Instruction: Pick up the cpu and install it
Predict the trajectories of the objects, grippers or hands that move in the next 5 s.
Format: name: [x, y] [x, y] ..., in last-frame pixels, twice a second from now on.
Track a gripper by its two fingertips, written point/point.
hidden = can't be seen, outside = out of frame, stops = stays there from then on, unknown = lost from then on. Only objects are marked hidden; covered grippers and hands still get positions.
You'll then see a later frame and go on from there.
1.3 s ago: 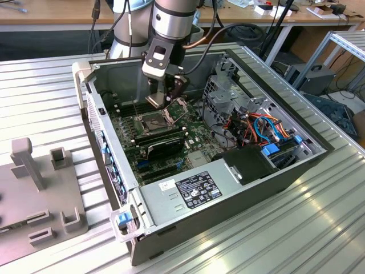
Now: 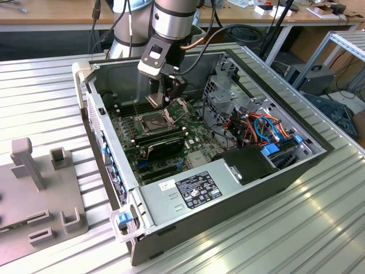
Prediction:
gripper: [165, 104]/[155, 93] [165, 104]/[155, 93] [164, 105]/[156, 94] [164, 105]/[156, 94] [164, 106]/[156, 95] [164, 108]/[156, 96] [163, 108]/[156, 97] stops

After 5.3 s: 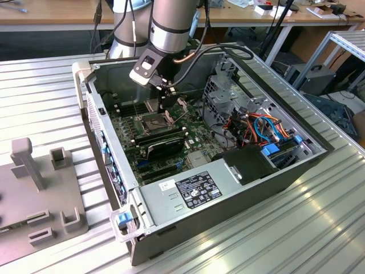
silver square CPU chip: [156, 105] [156, 105] [156, 106] [156, 107] [156, 109] [156, 112] [156, 114] [156, 115] stops
gripper: [161, 111]/[154, 99] [161, 111]/[154, 99] [161, 111]/[154, 99] [161, 112]/[154, 101] [161, 115]/[153, 103] [160, 117]/[153, 106] [160, 119]/[153, 107] [161, 120]/[154, 109] stops

